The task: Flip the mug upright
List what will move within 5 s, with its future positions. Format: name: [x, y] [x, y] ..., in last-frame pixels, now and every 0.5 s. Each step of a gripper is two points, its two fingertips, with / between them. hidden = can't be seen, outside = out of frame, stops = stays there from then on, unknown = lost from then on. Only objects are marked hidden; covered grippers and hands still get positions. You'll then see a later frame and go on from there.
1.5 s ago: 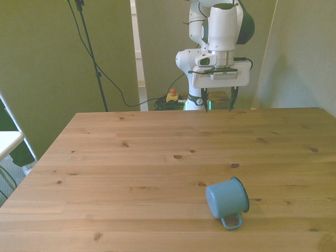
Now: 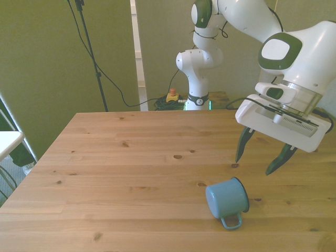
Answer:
blue enamel mug: [227, 200] [227, 200] [227, 200] [227, 200] [227, 200] [227, 200] [229, 208] [234, 210] [243, 195] [255, 178] [260, 168]
gripper: [238, 159]/[266, 171] [226, 162]/[252, 180] [228, 165]/[251, 184] [222, 170]/[243, 189] [221, 172]/[241, 192] [221, 178]/[236, 192] [226, 183]/[231, 188] [231, 185]/[232, 186] [241, 174]/[241, 174] [249, 158]/[249, 158] [247, 157]/[247, 157]

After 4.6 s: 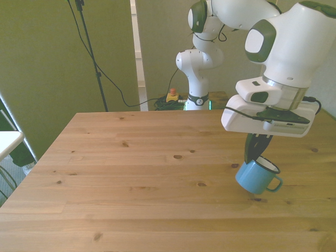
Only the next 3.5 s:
blue enamel mug: [258, 175] [260, 166] [259, 160] [257, 162] stops
gripper: [250, 159]/[250, 159] [247, 155]/[247, 155] [246, 150]/[246, 150] [244, 157]/[244, 157] [244, 158]/[244, 158] [239, 158]/[248, 156] [229, 145]/[250, 141] [220, 127]/[249, 128]

